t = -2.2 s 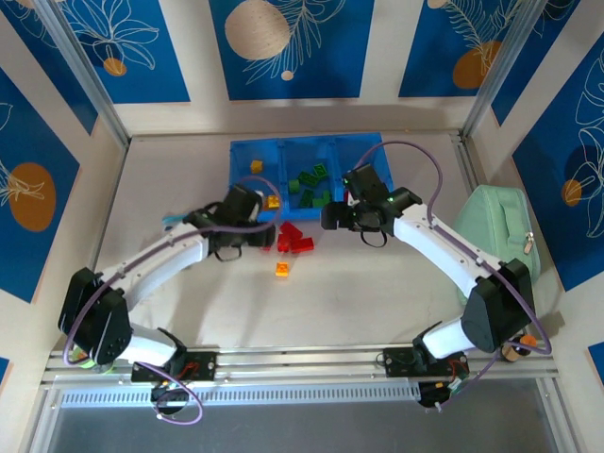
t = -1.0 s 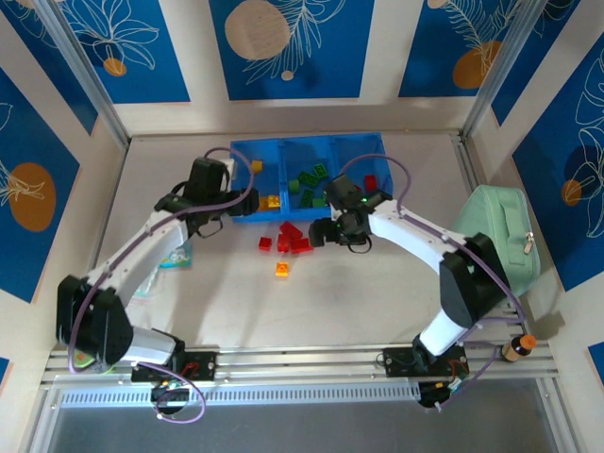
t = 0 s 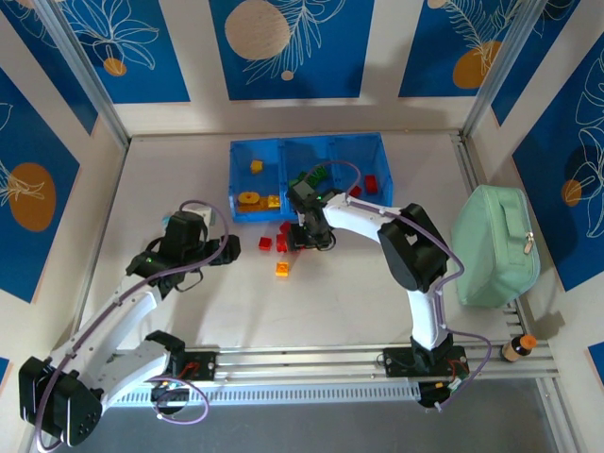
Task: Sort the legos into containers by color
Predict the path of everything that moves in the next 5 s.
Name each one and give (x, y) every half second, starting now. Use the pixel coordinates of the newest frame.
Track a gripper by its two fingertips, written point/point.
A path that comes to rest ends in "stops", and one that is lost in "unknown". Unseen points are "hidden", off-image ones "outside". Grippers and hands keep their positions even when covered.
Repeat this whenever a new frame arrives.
small red lego: (265, 243) (264, 243) (263, 243) (263, 243) (263, 243) hidden hidden hidden hidden (205, 237) hidden
small red lego: (281, 243) (278, 243) (277, 243) (277, 243) (277, 243) (258, 237) stops
long red lego: (302, 244) (300, 244) (301, 243) (301, 243) (300, 244) (289, 243) stops
robot's left gripper: (209, 245)/(235, 244) (209, 246)/(235, 244) (210, 245)/(236, 243) (208, 247)/(234, 245) (208, 247)/(234, 246) (208, 250)/(234, 249) (208, 252)/(235, 250) (196, 243)/(223, 238) (194, 232)/(220, 228) (200, 235)/(221, 231) (219, 236)/(229, 235)
robot's right gripper: (296, 249)/(313, 247) (303, 253)/(317, 251) (304, 240)/(327, 236) (293, 245)/(319, 239) (291, 249)/(315, 242) (297, 255)/(313, 250) (300, 258)/(317, 253) (299, 250)/(318, 244) (305, 254)/(325, 249) (319, 246)/(339, 242) (336, 244)/(356, 242)

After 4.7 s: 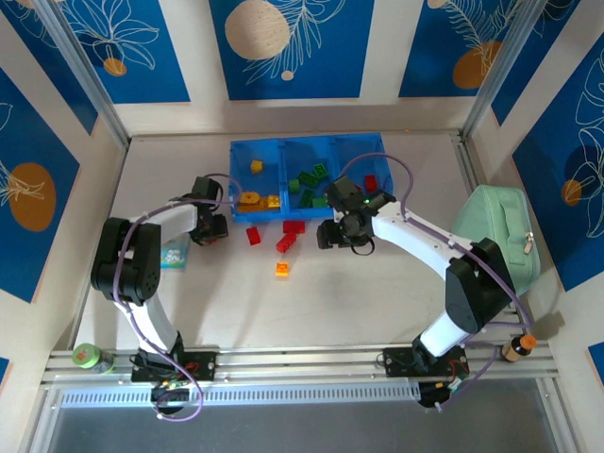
small red lego: (209, 237) hidden hidden hidden (367, 194) (366, 194) (365, 194) hidden hidden hidden (365, 194)
long red lego: (286, 243) (286, 243) (286, 243) (286, 243) (286, 243) (286, 243) (290, 241) (307, 234) (325, 226) (348, 204) (367, 179)
robot's left gripper: (206, 235)/(221, 233) (240, 217)/(250, 217) (328, 165)/(337, 167) (359, 170)/(367, 171) (354, 167)/(376, 171) (295, 194)/(319, 200) (220, 254)/(244, 250) (210, 263)/(235, 258) (216, 258)/(241, 254) (231, 246)/(257, 242) (239, 240)/(264, 235)
robot's right gripper: (326, 243)/(346, 240) (360, 244)/(379, 246) (374, 245)/(393, 249) (372, 249)/(390, 254) (369, 248)/(390, 254) (328, 254)/(354, 253) (283, 244)/(303, 243) (283, 247)/(303, 247) (303, 252)/(309, 252) (367, 177)/(374, 179) (360, 166)/(380, 169)

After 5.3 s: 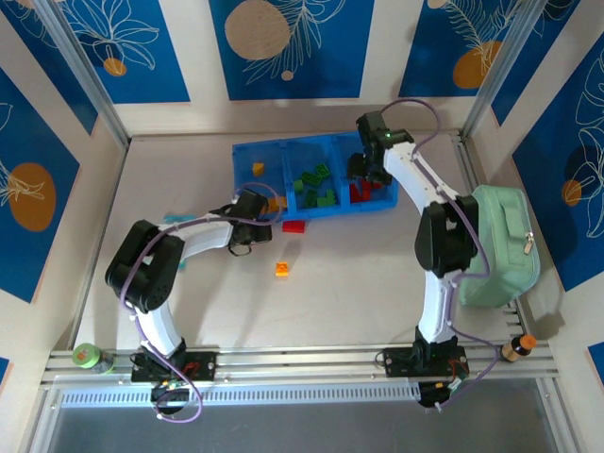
small red lego: hidden (252, 224) hidden hidden hidden hidden hidden (376, 197) stops
long red lego: (293, 226) (293, 226) (293, 226) hidden hidden (372, 184) (353, 180) hidden (351, 179) stops
robot's left gripper: (246, 235)/(264, 232) (246, 220)/(256, 219) (232, 221)/(242, 219) (211, 235)/(221, 232) (214, 231)/(225, 229) (278, 225)/(288, 227) (337, 178)/(347, 180) (342, 174)/(372, 183) (263, 251)/(295, 256) (277, 261)/(302, 265) (279, 264)/(293, 266)
robot's right gripper: (355, 177)/(378, 179) (331, 217)/(355, 218) (291, 226)/(318, 226) (281, 226)/(307, 226) (304, 228)/(320, 227) (363, 175)/(380, 179) (368, 154)/(400, 162) (389, 186)/(421, 200) (375, 214)/(408, 225) (380, 219)/(412, 230) (386, 219)/(417, 232)

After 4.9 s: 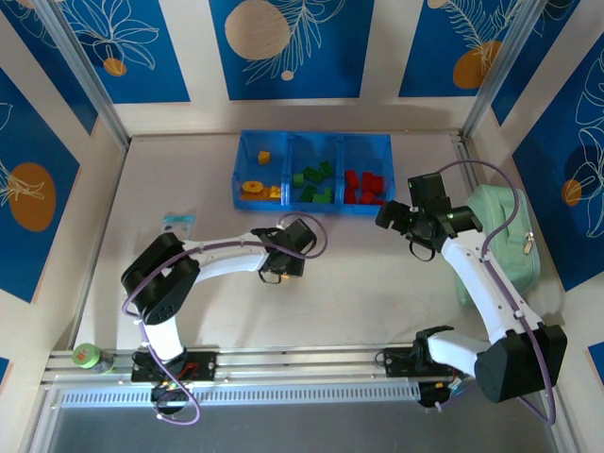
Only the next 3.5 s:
yellow square lego: (284, 271) hidden (261, 160) stops
robot's left gripper: (279, 263)/(295, 266) (277, 252)/(286, 254) (247, 139)/(267, 136) (214, 190)/(249, 190) (157, 244)/(195, 239) (160, 234)/(194, 229) (173, 214)/(207, 213) (174, 216)/(207, 216)
robot's right gripper: (387, 219)/(418, 232) (385, 219)/(416, 232) (385, 219)/(416, 231) (393, 226)/(425, 235) (395, 243)/(428, 248) (388, 218)/(419, 220) (390, 207)/(422, 210) (390, 208)/(421, 211)

